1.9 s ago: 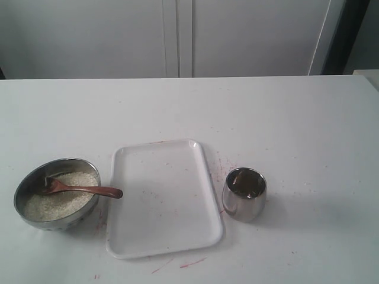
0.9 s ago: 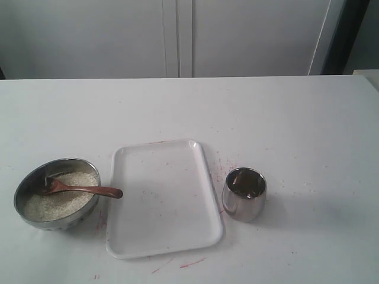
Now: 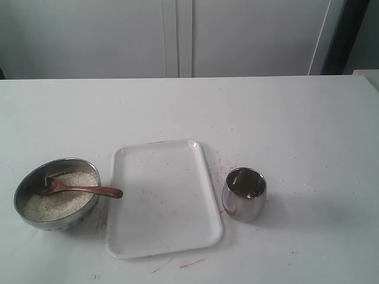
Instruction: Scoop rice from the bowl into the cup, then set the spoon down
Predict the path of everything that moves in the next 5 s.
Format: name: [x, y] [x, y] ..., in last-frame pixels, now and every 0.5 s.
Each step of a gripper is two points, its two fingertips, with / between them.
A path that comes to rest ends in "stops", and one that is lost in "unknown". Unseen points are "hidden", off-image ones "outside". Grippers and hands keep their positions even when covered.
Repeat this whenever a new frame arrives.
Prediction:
robot's right gripper: outside [167, 66]/[167, 66] [132, 105]/[132, 105] [113, 132]/[113, 132] [103, 170]/[113, 159] [86, 192]/[114, 163] [92, 206]/[115, 177] [98, 208]/[118, 179] [103, 212]/[119, 188] [105, 204]/[114, 192] [107, 203]/[113, 194]

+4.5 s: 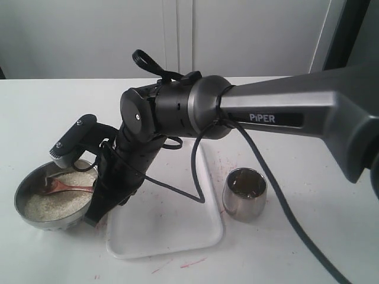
brown wooden spoon: [81, 189] [81, 182] [82, 175] [84, 173] [86, 177] [86, 180] [86, 183] [86, 186] [86, 190] [85, 194] [79, 186]
robot's right gripper: [105, 204]/[114, 192] [107, 203]/[113, 194] [117, 200]/[122, 190] [129, 177]/[132, 166] [129, 167]/[128, 155] [132, 161]/[130, 149] [128, 175]/[127, 164] [120, 188]/[122, 176] [117, 199]/[121, 187] [115, 206]/[120, 195] [112, 207]/[119, 196]

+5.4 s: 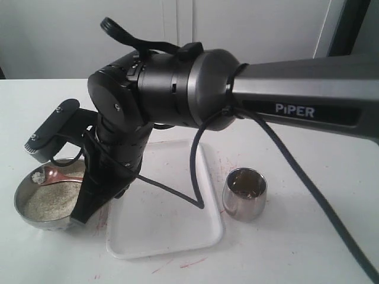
brown wooden spoon: [75, 179] [60, 174] [109, 161] [156, 152] [196, 160] [234, 165] [266, 170] [280, 170] [290, 169] [293, 171] [296, 166]
robot's right gripper: [104, 197]/[111, 186] [94, 194]/[103, 184] [129, 180]/[137, 169] [197, 178]/[204, 167] [241, 193]/[248, 182] [280, 199]/[288, 188] [318, 209]/[327, 198] [334, 214]/[344, 203] [340, 204]/[349, 193] [342, 203]/[350, 192] [348, 192]/[355, 179]

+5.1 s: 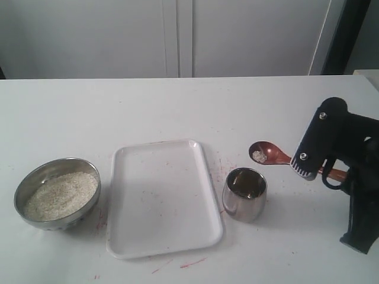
brown wooden spoon: [297, 164] [296, 162] [294, 161] [293, 159] [295, 160] [293, 158] [292, 156] [287, 146] [263, 136] [231, 103] [201, 116]
robot's right gripper: [349, 189]/[355, 175] [351, 186]/[354, 171] [352, 173]/[353, 158] [352, 170]/[353, 155] [355, 166]/[355, 151] [356, 161]/[354, 146] [352, 155]/[349, 140] [345, 150]/[345, 135] [314, 161]/[320, 148] [258, 142]/[271, 136] [225, 149]/[237, 146]

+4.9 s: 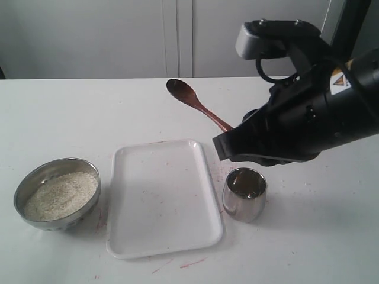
brown wooden spoon: [207, 112] [177, 130] [159, 152] [159, 174] [161, 182] [162, 186] [164, 191] [163, 189] [160, 190] [154, 194] [151, 196]
robot's right gripper: [230, 153]/[242, 149] [191, 153]/[203, 150] [175, 184]/[187, 180] [171, 194]/[182, 190] [171, 206]/[182, 203] [170, 204]/[180, 201] [172, 215]/[182, 211] [172, 214]/[182, 210] [172, 218]/[182, 214] [167, 212]/[178, 208] [164, 211]/[178, 207]

